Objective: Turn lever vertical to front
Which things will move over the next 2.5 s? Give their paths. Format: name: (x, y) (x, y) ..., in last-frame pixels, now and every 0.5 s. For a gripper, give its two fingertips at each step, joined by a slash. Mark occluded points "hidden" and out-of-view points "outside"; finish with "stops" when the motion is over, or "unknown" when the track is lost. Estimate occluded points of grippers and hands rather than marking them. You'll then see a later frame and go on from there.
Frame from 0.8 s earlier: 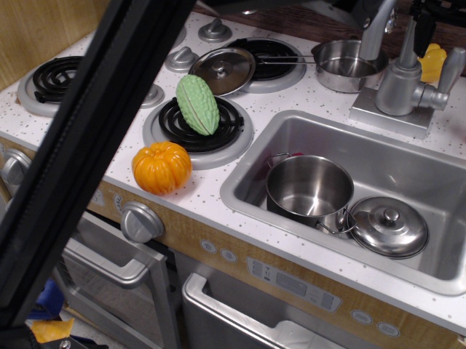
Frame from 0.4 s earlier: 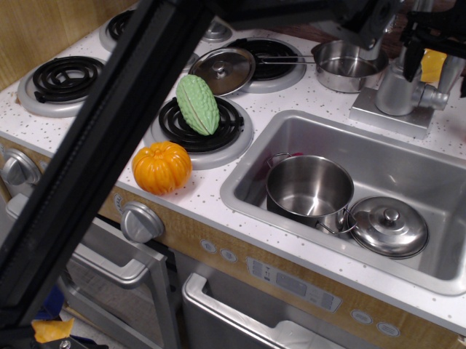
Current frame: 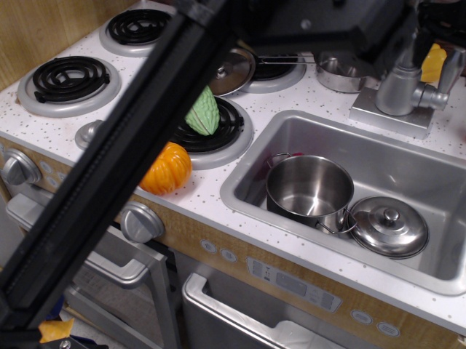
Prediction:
grey faucet lever: (449, 75) (449, 75) (449, 75) (447, 81) (444, 91) (441, 101)
black gripper: (417, 67)/(465, 82) (435, 60)/(465, 73) (442, 64)/(465, 72) (439, 76)/(464, 82) (434, 91)/(461, 96) (429, 107)/(456, 111)

